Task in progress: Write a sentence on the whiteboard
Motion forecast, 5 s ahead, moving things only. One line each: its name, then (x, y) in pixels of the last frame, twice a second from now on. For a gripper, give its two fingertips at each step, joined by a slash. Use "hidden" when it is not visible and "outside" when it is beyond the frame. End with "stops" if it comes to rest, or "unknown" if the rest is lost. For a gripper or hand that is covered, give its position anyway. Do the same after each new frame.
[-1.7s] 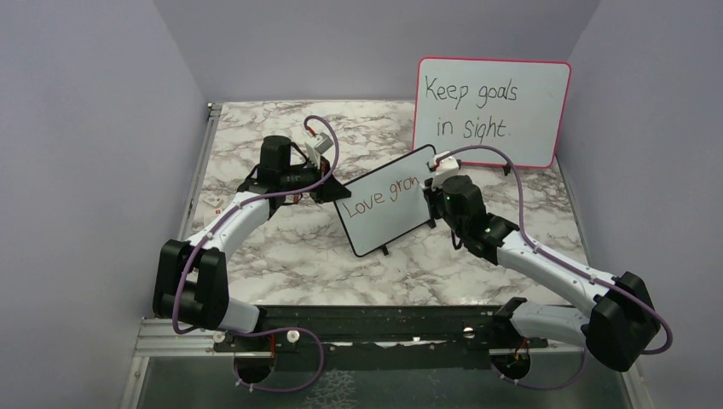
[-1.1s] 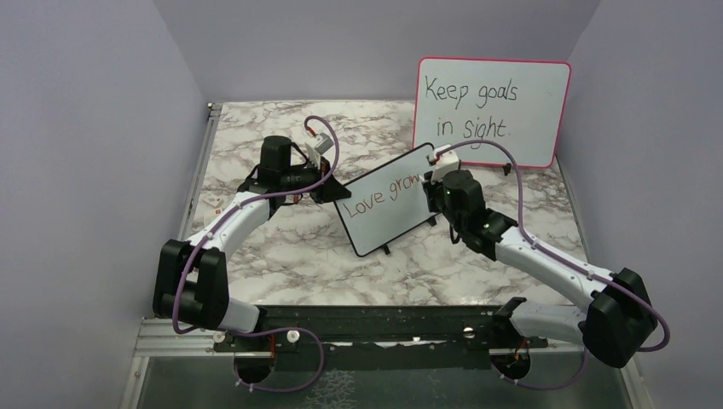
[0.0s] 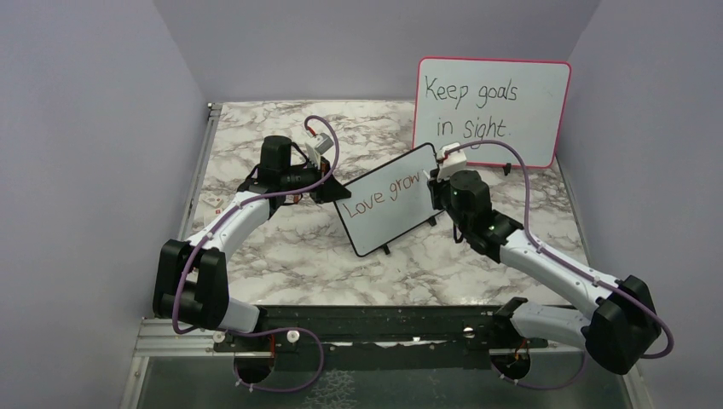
white marker with red ink: (434, 183) (434, 182) (434, 182) (432, 183) (432, 183) (432, 185) (433, 187) (433, 189) (433, 189) (431, 196) (420, 213)
robot's right gripper: (431, 181)/(434, 179) (431, 181)/(434, 180) (430, 181)/(433, 180) (428, 182)/(431, 181) (427, 182)/(430, 181) (428, 185)/(431, 184) (431, 186)/(434, 185) (429, 190)/(432, 189) (429, 188)/(433, 187) (430, 194)/(433, 192) (418, 209)/(420, 207)

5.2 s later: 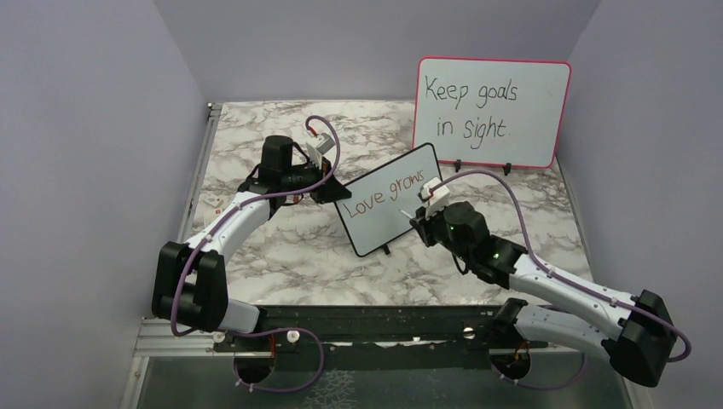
white marker with red ink: (415, 221) (403, 234) (396, 238) (393, 236) (391, 235) stops
robot's right gripper: (412, 219)/(415, 217) (398, 232)/(401, 230) (395, 232)/(398, 230) (392, 231)/(395, 229) (390, 229)/(393, 227) (388, 231)/(391, 228) (390, 234)/(393, 232) (392, 233)/(395, 231) (391, 229)/(393, 226) stops

